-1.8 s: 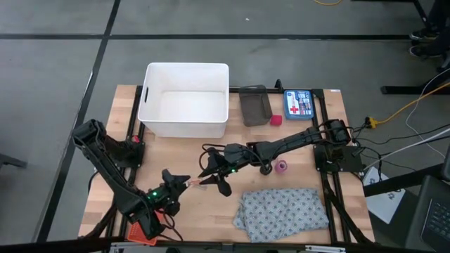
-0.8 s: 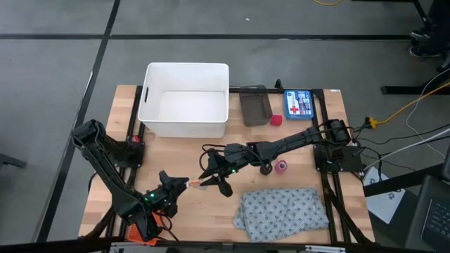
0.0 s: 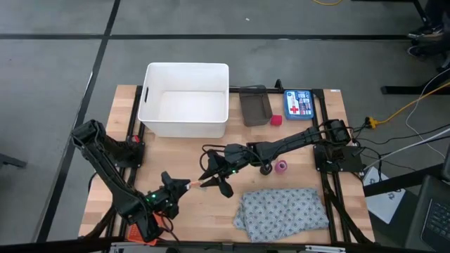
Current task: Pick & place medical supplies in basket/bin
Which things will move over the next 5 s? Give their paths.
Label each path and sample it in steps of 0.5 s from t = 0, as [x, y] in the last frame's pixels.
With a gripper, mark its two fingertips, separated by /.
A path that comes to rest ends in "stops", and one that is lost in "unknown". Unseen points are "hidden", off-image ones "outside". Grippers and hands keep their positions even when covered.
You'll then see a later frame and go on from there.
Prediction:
robot's left gripper: [190, 181]/[190, 186] [190, 180]/[191, 185] [191, 181]/[191, 186] [191, 183]/[191, 186] [186, 182]/[186, 186] [169, 188]/[167, 193] [150, 202]/[148, 207] [145, 206]/[143, 211] [152, 208]/[150, 213] [155, 208]/[153, 213] [157, 207]/[155, 212]
robot's right gripper: [200, 185]/[199, 181] [200, 185]/[199, 181] [200, 185]/[199, 181] [200, 186]/[198, 176] [199, 175]/[198, 163] [199, 174]/[199, 163] [197, 173]/[199, 162] [198, 178]/[199, 166] stops

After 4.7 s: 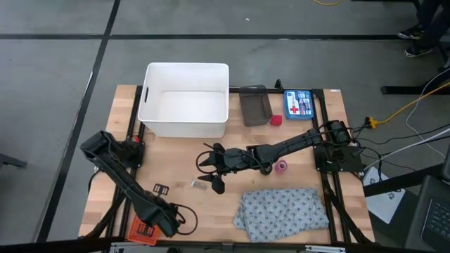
robot's left gripper: [155, 208]/[153, 213] [158, 207]/[156, 212] [159, 207]/[156, 213] [159, 206]/[156, 214] [157, 203]/[154, 212] [160, 204]/[156, 214] [181, 196]/[179, 206] [189, 179]/[188, 189] [194, 179]/[192, 188] [197, 181]/[195, 189] [201, 181]/[198, 189]
robot's right gripper: [198, 178]/[199, 166] [198, 178]/[199, 167] [198, 179]/[199, 167] [198, 179]/[199, 167] [199, 179]/[200, 167] [198, 179]/[200, 167] [198, 170]/[201, 157] [201, 168]/[205, 155] stops

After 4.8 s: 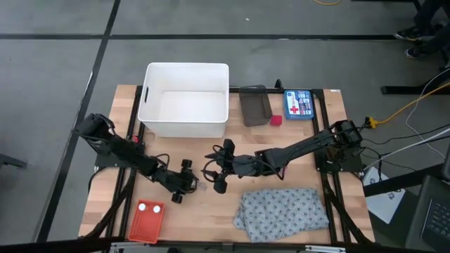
robot's left gripper: [199, 181]/[197, 189] [196, 175]/[195, 184] [195, 176]/[193, 184] [194, 176]/[192, 185] [197, 178]/[195, 186] [198, 177]/[197, 185] [198, 179]/[197, 185] [198, 181]/[197, 186] [192, 181]/[191, 186] [176, 183]/[174, 188] [150, 202]/[148, 207]

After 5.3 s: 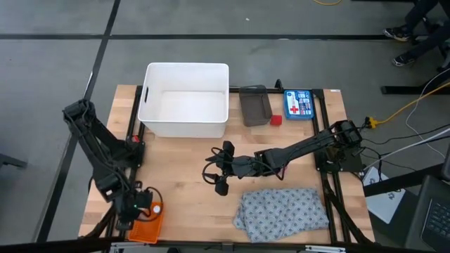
robot's left gripper: [137, 211]/[136, 217] [130, 216]/[130, 221] [134, 214]/[135, 219] [135, 209]/[136, 214] [136, 217]/[137, 222] [132, 218]/[133, 223] [132, 217]/[133, 223] [132, 223]/[133, 232] [131, 229]/[132, 238] [133, 231]/[133, 240] [150, 224]/[148, 234]

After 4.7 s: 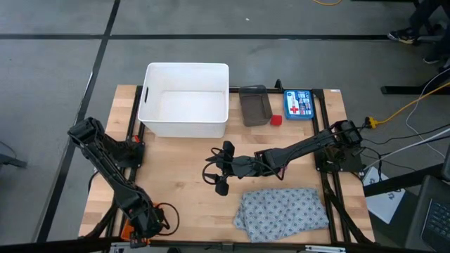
robot's left gripper: [137, 229]/[137, 239] [152, 223]/[150, 232] [176, 209]/[170, 219] [198, 191]/[194, 201] [192, 186]/[188, 195] [184, 190]/[178, 199] stops
robot's right gripper: [203, 174]/[206, 161] [203, 174]/[206, 161] [203, 173]/[206, 161] [202, 171]/[205, 158] [220, 161]/[225, 151] [250, 167]/[258, 159] [256, 173]/[264, 166] [258, 174]/[265, 168] [260, 175]/[265, 170] [259, 171]/[260, 171] [255, 167]/[255, 167]

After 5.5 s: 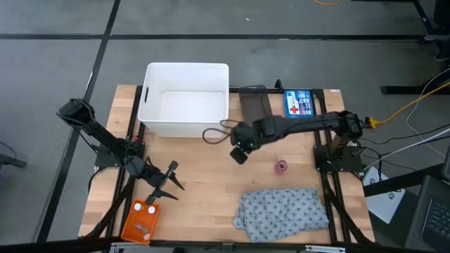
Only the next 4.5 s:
robot's left gripper: [184, 191]/[178, 200] [184, 191]/[179, 200] [184, 190]/[179, 199] [186, 187]/[181, 196] [188, 182]/[184, 191] stops
robot's right gripper: [243, 146]/[244, 146] [254, 128]/[254, 128] [258, 106]/[258, 106] [257, 98]/[257, 97] [257, 98]/[257, 98] [257, 98]/[258, 97] [257, 98]/[258, 97] [254, 98]/[260, 95] [254, 93]/[261, 89] [254, 107]/[260, 101]

